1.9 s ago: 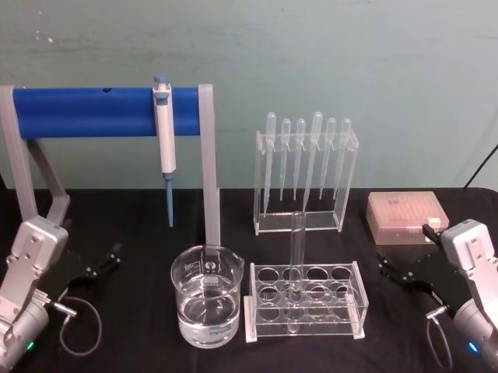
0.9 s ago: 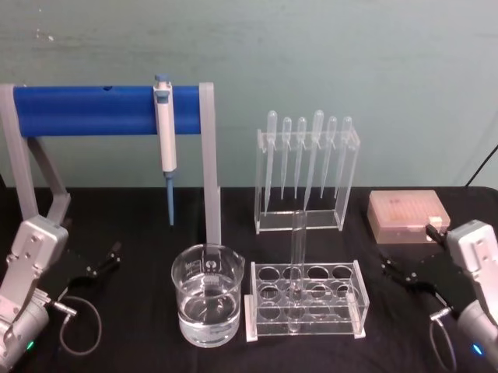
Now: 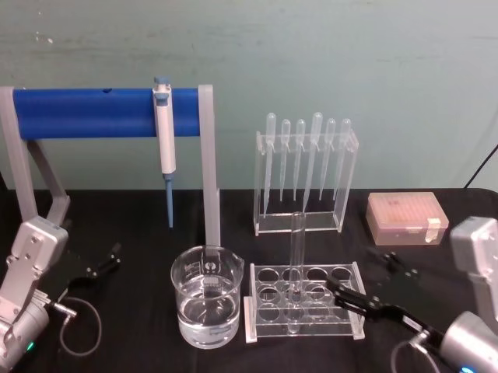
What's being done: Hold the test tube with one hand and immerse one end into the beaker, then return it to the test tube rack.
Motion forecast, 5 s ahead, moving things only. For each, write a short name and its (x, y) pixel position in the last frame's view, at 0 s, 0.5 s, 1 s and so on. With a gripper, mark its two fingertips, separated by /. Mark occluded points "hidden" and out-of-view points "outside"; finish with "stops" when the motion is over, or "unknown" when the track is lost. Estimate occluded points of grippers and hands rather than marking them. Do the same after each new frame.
glass test tube: (296, 273) (296, 273) (296, 273) (297, 271) (302, 267) (304, 258) (304, 246) (307, 231) (307, 231) (307, 230) (288, 219)
robot's right gripper: (332, 283)/(371, 254) (285, 250)/(323, 229) (270, 234)/(304, 219) (276, 230)/(293, 223) (285, 225)/(291, 222) (285, 219)/(290, 215) (279, 209)/(285, 204) (282, 191)/(289, 186) (283, 192)/(289, 187) (283, 192)/(289, 187) (268, 183)/(274, 178)

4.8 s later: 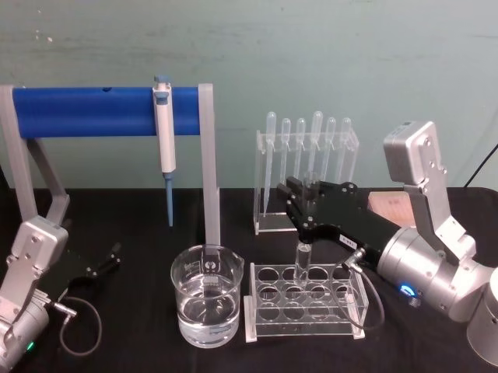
glass test tube: (306, 228) (259, 207) (216, 204) (206, 230) (203, 249) (203, 258) stops
robot's right gripper: (282, 191)/(288, 186) (230, 164)/(237, 158) (184, 164)/(191, 159) (177, 194)/(183, 189) (176, 214)/(182, 209) (177, 226)/(182, 220) (179, 229)/(185, 224) stops

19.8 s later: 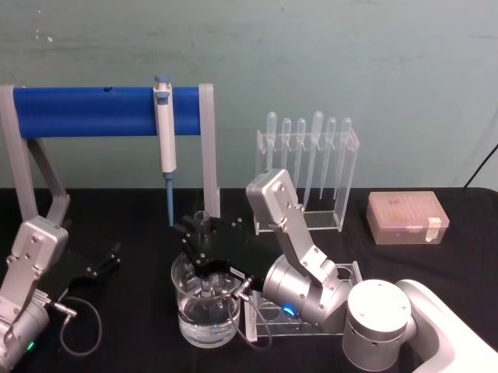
glass test tube: (205, 262) (205, 262) (205, 262) (203, 253) (201, 214) (243, 197) (282, 199) (302, 226) (302, 243) (300, 255) (296, 271)
robot's right gripper: (179, 229)/(185, 224) (179, 229)/(185, 224) (179, 229)/(185, 224) (177, 218)/(183, 213) (172, 177)/(178, 171) (200, 144)/(207, 138) (264, 157)/(270, 152) (281, 191)/(287, 186) (281, 205)/(287, 200) (279, 217)/(285, 213) (274, 231)/(280, 227)

